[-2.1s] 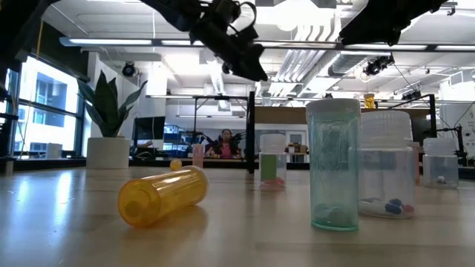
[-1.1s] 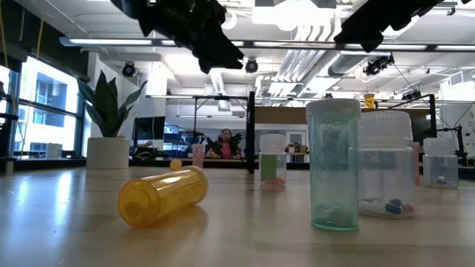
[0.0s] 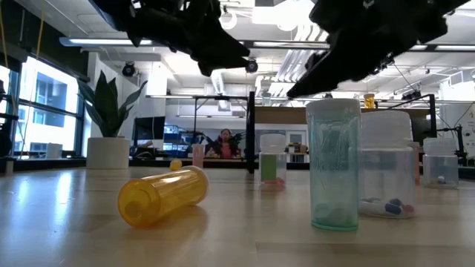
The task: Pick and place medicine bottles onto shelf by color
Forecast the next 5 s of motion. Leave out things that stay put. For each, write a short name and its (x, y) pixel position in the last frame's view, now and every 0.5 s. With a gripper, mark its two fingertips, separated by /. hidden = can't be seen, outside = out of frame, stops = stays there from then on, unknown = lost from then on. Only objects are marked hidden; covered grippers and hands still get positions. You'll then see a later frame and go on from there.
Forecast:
clear bottle with green label: (272, 162) (272, 162) (272, 162) (272, 162) (278, 142) (298, 50) (316, 62) (335, 73) (340, 85) (341, 98) (343, 105)
robot's left gripper: (248, 64)/(249, 56) (238, 78)/(243, 73) stops
robot's right gripper: (297, 90)/(288, 97) (279, 103)/(266, 108) (269, 136)/(259, 138) (269, 144)/(261, 146) (276, 125)/(270, 128) (296, 44)/(295, 45) (316, 28)/(323, 29) (331, 67)/(339, 68) (337, 89)/(345, 90) (336, 99)/(344, 99) (335, 101)/(346, 101)

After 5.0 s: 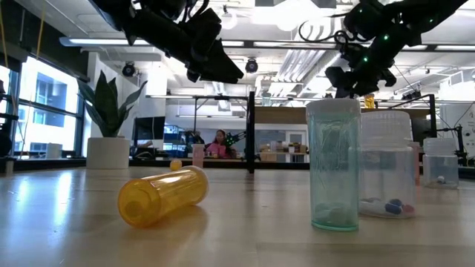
pink pill bottle: (198, 158) (198, 158) (198, 158) (198, 158) (198, 158) (199, 158) (199, 158) (200, 158) (205, 151) (212, 163) (213, 167)
robot's left gripper: (237, 81)/(242, 77) (237, 81)/(242, 77) (217, 102)/(222, 102) (190, 116)/(200, 115) (193, 128)/(204, 127) (193, 141)/(204, 141) (194, 146)/(205, 146) (198, 147)/(203, 147) (204, 141)/(208, 141) (203, 144)/(206, 143) (208, 141)/(215, 140)
robot's right gripper: (335, 101)/(346, 101) (337, 86)/(349, 87) (331, 67)/(336, 74) (332, 57)/(330, 69) (331, 50)/(328, 63) stops

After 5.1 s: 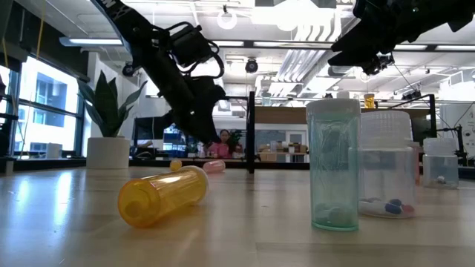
pink pill bottle: (213, 167) (213, 167) (213, 167) (213, 165) (213, 159) (217, 89) (249, 28) (282, 41) (294, 36) (298, 27) (298, 28)
robot's left gripper: (207, 141)/(215, 140) (206, 153)/(215, 152) (206, 165)/(215, 166) (205, 168)/(211, 168) (203, 159)/(207, 159) (208, 92)/(212, 91) (244, 38)/(245, 32) (279, 53)/(280, 48) (288, 53)/(288, 49) (294, 43)/(293, 39) (294, 44)/(293, 39)
robot's right gripper: (331, 51)/(329, 64) (331, 51)/(329, 64) (331, 52)/(329, 64) (331, 52)/(329, 65) (331, 52)/(329, 65) (332, 52)/(329, 65) (331, 51)/(329, 64) (329, 35)/(324, 48) (342, 1)/(328, 12) outside/(301, 3) (304, 8)/(297, 14)

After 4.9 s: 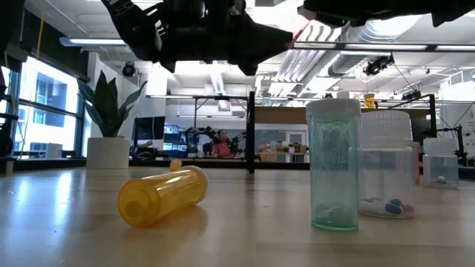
pink pill bottle: (298, 27) (298, 31) (298, 33) (298, 33) (297, 40) (303, 28) (307, 39) (304, 65) (302, 90) (303, 102) (304, 104)
robot's left gripper: (294, 43)/(293, 39) (293, 46)/(293, 43) (293, 49)/(293, 46) (292, 51)/(293, 48) (280, 72)/(286, 68) (258, 63)/(264, 60) stops
robot's right gripper: (304, 6)/(297, 12) (301, 15)/(297, 20) (300, 18)/(298, 21) (300, 18)/(298, 21) (299, 24)/(298, 26) (300, 12)/(303, 14) (310, 31)/(315, 33) (303, 80)/(307, 81) (294, 93)/(298, 94) (299, 98)/(303, 98) (298, 100)/(304, 100)

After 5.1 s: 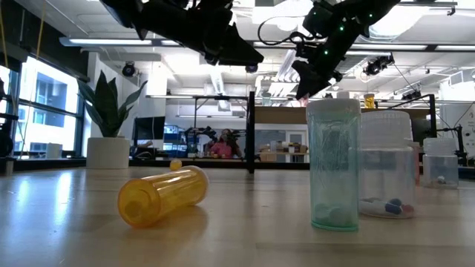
orange pill bottle: (176, 166) (176, 166) (176, 166) (176, 166) (176, 166) (176, 166) (176, 166) (176, 166) (183, 162) (195, 156) (224, 120)
robot's left gripper: (257, 63)/(262, 60) (256, 66)/(261, 64) (232, 67)/(235, 65) (196, 76)/(196, 70) (176, 109)/(190, 106) (174, 142)/(190, 140) (171, 146)/(188, 144) (169, 166)/(186, 166) (170, 168)/(180, 168) (175, 167)/(181, 168) (227, 130)/(230, 124)
robot's right gripper: (297, 99)/(304, 99) (306, 77)/(313, 78) (336, 66)/(339, 71) (333, 54)/(333, 63) (327, 36)/(327, 46) stops

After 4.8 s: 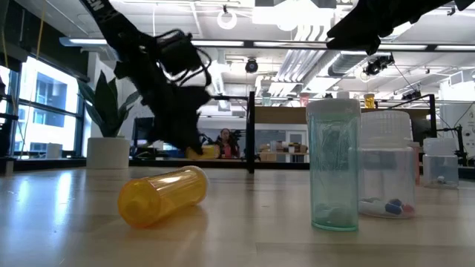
orange pill bottle: (202, 152) (256, 71) (264, 34) (266, 30) (267, 26) (269, 23) (272, 20) (272, 21) (272, 22) (280, 21) (291, 20)
robot's left gripper: (198, 156)/(202, 154) (256, 81)/(256, 73) (266, 48)/(264, 41) (267, 45)/(265, 37) (268, 44)/(267, 37) (269, 37)/(269, 29) (274, 32)/(274, 25) (274, 32)/(274, 26) (274, 34)/(274, 27) (271, 48)/(274, 36) (269, 52)/(273, 39)
robot's right gripper: (327, 37)/(327, 47) (323, 41)/(322, 51) (303, 20)/(295, 31) (286, 13)/(277, 23) (285, 10)/(276, 21) (282, 10)/(275, 20) (281, 0)/(273, 11) (278, 4)/(272, 15) (277, 7)/(274, 13) (278, 13)/(274, 20) (277, 24)/(275, 30)

